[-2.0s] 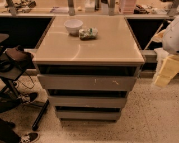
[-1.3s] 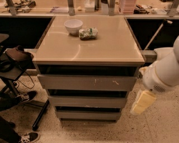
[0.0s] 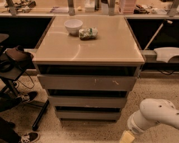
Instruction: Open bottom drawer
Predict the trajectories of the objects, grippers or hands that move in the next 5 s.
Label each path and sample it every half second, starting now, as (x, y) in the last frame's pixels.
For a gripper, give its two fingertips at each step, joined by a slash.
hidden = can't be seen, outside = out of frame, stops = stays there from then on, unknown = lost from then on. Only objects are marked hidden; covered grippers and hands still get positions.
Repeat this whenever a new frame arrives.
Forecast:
robot gripper with yellow fingers: (119, 142)/(130, 118) (116, 142)/(127, 124) (110, 138)/(124, 120) (107, 133)/(121, 115) (106, 133)/(121, 116) (102, 127)/(117, 111) (99, 126)/(114, 109) (98, 128)/(112, 110) (96, 127)/(110, 109) stops

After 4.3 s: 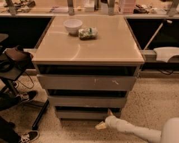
robot gripper with yellow fingers: (95, 127)/(109, 109) (96, 127)/(111, 111) (95, 127)/(110, 110) (92, 124)/(106, 109) (89, 122)/(102, 108) (89, 122)/(102, 108) (91, 117)/(106, 106) (91, 116)/(106, 106) (96, 116)/(110, 106) (95, 116)/(108, 106) (95, 117)/(106, 107)

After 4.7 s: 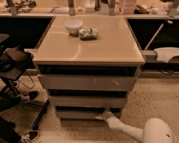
gray bottom drawer: (88, 113) (88, 113) (88, 113) (88, 113) (88, 114) (88, 114) (88, 115) (88, 115) (88, 116) (88, 117) (88, 117)
robot gripper with yellow fingers: (95, 116)/(107, 106) (95, 117)/(106, 107) (95, 117)/(105, 107) (94, 117)/(105, 106) (94, 118)/(104, 107) (94, 119)/(104, 107) (94, 120)/(103, 108) (94, 121)/(102, 109) (94, 122)/(102, 110) (94, 124)/(102, 112) (94, 125)/(103, 113)

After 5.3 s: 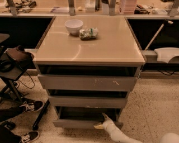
gray bottom drawer: (88, 118) (88, 118) (88, 119) (88, 119) (88, 120) (88, 120) (88, 121) (87, 122) stops
robot gripper with yellow fingers: (94, 126)/(103, 113) (94, 127)/(103, 114) (93, 128)/(103, 115) (93, 129)/(103, 116) (93, 131)/(103, 117) (93, 131)/(103, 118) (93, 132)/(103, 118) (93, 134)/(103, 120) (93, 136)/(104, 121) (93, 136)/(105, 122) (93, 137)/(105, 123)

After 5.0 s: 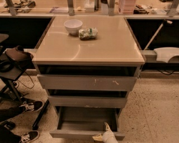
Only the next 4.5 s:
gray bottom drawer: (87, 123) (87, 124) (87, 124) (87, 125) (87, 125) (87, 126) (87, 127) (87, 127) (87, 126) (87, 124)
robot gripper with yellow fingers: (93, 137)/(105, 123) (92, 138)/(105, 124) (92, 140)/(106, 125) (92, 141)/(106, 126) (92, 142)/(105, 127) (92, 142)/(106, 128) (92, 142)/(106, 130) (92, 142)/(106, 130) (93, 141)/(110, 129) (94, 139)/(114, 129)

